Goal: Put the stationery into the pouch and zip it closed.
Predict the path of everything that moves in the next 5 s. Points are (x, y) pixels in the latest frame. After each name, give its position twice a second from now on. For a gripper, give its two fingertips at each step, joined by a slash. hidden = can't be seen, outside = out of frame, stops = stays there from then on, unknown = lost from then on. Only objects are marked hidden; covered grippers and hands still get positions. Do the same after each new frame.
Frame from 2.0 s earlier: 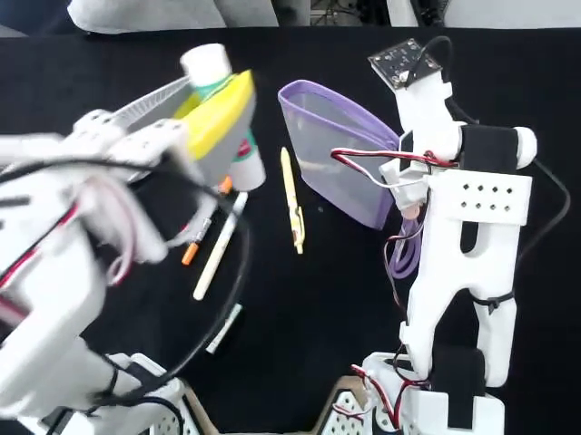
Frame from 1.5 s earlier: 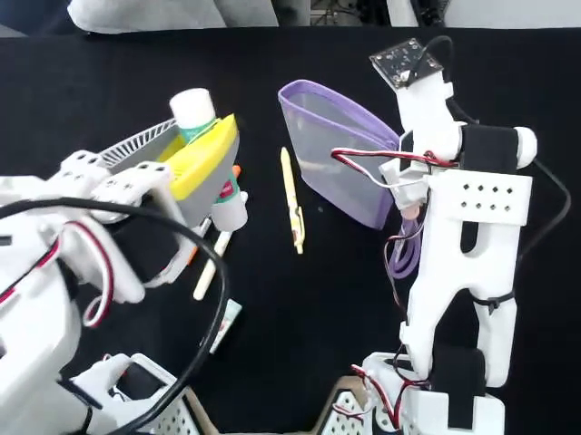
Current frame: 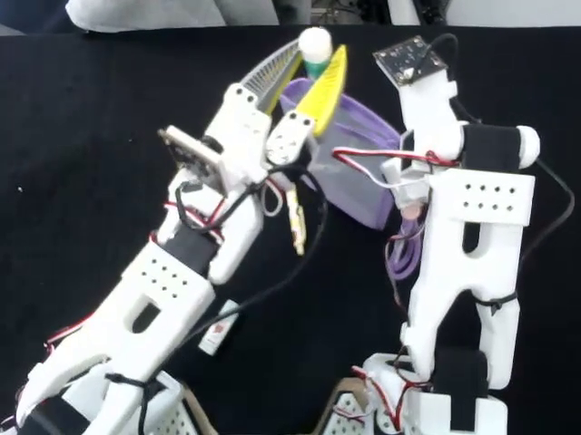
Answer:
white and green glue stick: (315, 71) (293, 73) (301, 99) (309, 126) (312, 141) (309, 137) stops
purple mesh zipper pouch: (343, 152) (342, 152) (342, 151) (341, 150) (339, 150) (334, 150) (326, 150) stops
left gripper: (305, 38)/(344, 45) (280, 38)/(314, 43) (281, 47)/(319, 55) (282, 55)/(325, 67) (255, 79)/(299, 89) (188, 123)/(226, 128) (186, 175)/(219, 179) (198, 189)/(221, 194) (211, 205)/(235, 214) (216, 210)/(238, 220) (199, 204)/(216, 211)
right gripper: (395, 193)/(404, 188) (394, 193)/(403, 188) (394, 193)/(403, 188) (394, 193)/(403, 188) (393, 193)/(402, 187) (389, 192)/(398, 187) (383, 192)/(393, 187) (382, 192)/(391, 187) stops

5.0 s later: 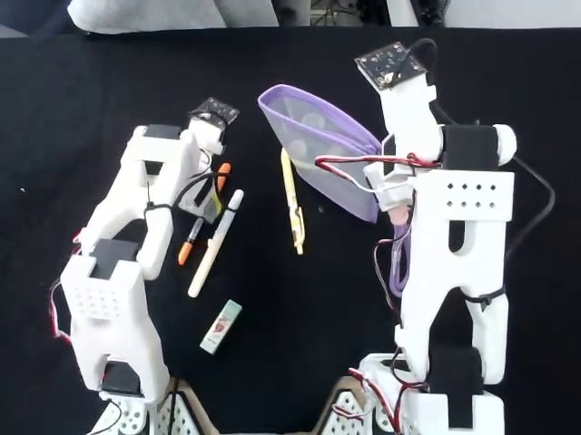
orange and black marker: (204, 214) (205, 207) (203, 163) (208, 123) (218, 87) (228, 51) (244, 55) (262, 69) (277, 102) (293, 139) (296, 147)
left gripper: (199, 204)/(216, 211) (202, 197)/(214, 203) (201, 158)/(217, 165) (203, 120)/(222, 123) (208, 80)/(229, 80) (212, 41)/(236, 36) (230, 44)/(254, 42) (251, 59)/(274, 60) (239, 63)/(270, 64) (220, 66)/(261, 65) (196, 118)/(237, 119)

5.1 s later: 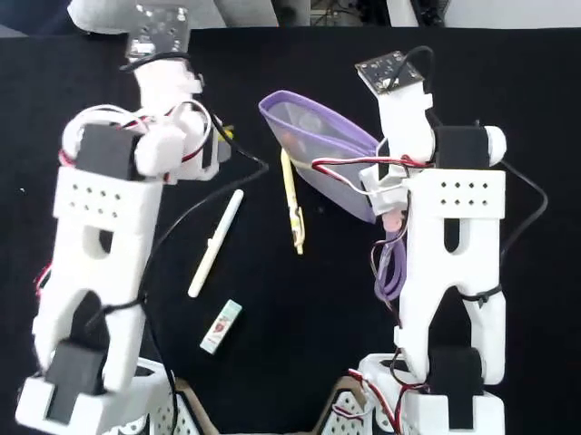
cream white pen: (216, 243) (216, 243) (216, 243) (216, 243) (215, 243) (210, 205) (202, 143) (209, 100) (240, 87) (271, 73) hidden
left gripper: (191, 130)/(231, 132) (184, 166)/(220, 170) (205, 209)/(233, 216) (210, 217)/(233, 223) (214, 224)/(232, 231) (210, 192)/(227, 197) (199, 133)/(219, 136) (204, 90)/(226, 91) (232, 72)/(255, 73) (259, 53)/(284, 54) (271, 62)/(305, 66)

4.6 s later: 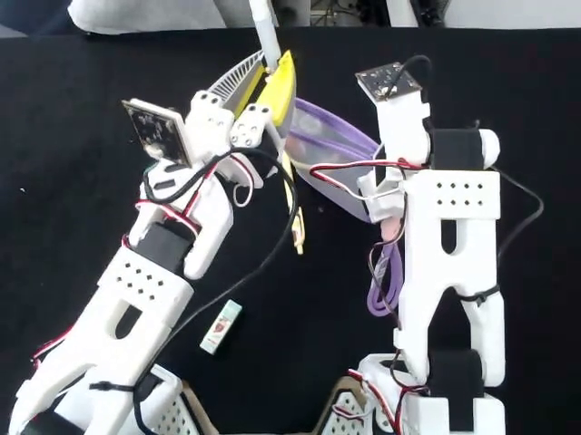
white and green glue stick: (303, 138) (303, 138) (303, 138) (303, 138) (303, 138) (309, 135) (318, 131) (327, 127) (328, 125) (325, 126) (321, 127)
orange and black marker: hidden hidden (294, 148) (294, 148) (294, 148) (298, 144) (305, 138) (312, 132) (313, 131) (310, 133) (307, 135)
cream white pen: (277, 71) hidden (307, 136) (307, 136) (307, 136) (312, 134) (319, 131) (327, 128) (329, 127) (326, 128) (324, 129)
yellow click pen: (292, 200) (292, 200) (292, 200) (292, 200) (292, 200) (295, 200) (301, 200) (306, 200) (287, 180) (252, 146) (217, 112)
purple mesh zipper pouch: (324, 156) (324, 156) (324, 156) (324, 156) (324, 156) (327, 154) (332, 150) (337, 146) (337, 146) (335, 147) (333, 148)
left gripper: (265, 50)/(290, 51) (272, 65)/(309, 70) (186, 71)/(232, 65) (153, 111)/(195, 100) (213, 174)/(245, 162) (253, 197)/(277, 185) (272, 196)/(291, 187) (291, 194)/(305, 189) (278, 174)/(291, 169) (244, 140)/(258, 136) (210, 106)/(225, 102)

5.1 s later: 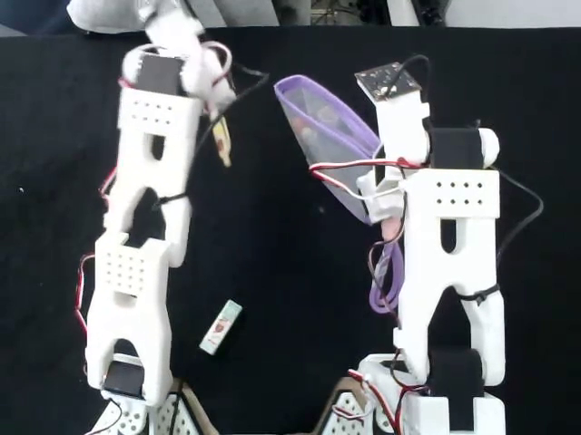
yellow click pen: (210, 105) (255, 82) (300, 58) (306, 46) (284, 40) (259, 44) (186, 72) (140, 88) (174, 78) (241, 49) (293, 58)
left gripper: (203, 100)/(219, 95) (249, 72)/(268, 70) (295, 45)/(316, 45) (299, 25)/(323, 27) (276, 11)/(301, 12) (249, 8)/(277, 8) (165, 37)/(197, 33) (118, 66)/(151, 60) (159, 64)/(188, 59) (228, 28)/(251, 26) (287, 37)/(309, 40)

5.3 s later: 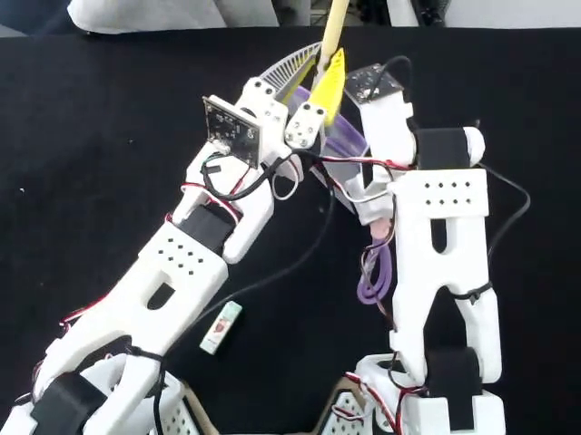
yellow click pen: (325, 63) (290, 67) (295, 128) (294, 139) stops
white and mint eraser: (221, 326) (221, 326) (221, 326) (221, 326) (221, 326) (221, 326) (223, 327) (225, 328) (226, 328) (225, 322) (223, 313)
purple mesh zipper pouch: (327, 146) (320, 148) (316, 150) stops
left gripper: (322, 42)/(343, 48) (285, 53)/(304, 56) (266, 34)/(294, 37) (141, 43)/(183, 34) (164, 188)/(203, 193) (197, 247)/(231, 256) (207, 273)/(237, 283) (217, 298)/(244, 310) (223, 314)/(246, 326) (223, 309)/(243, 320) (222, 300)/(243, 312)

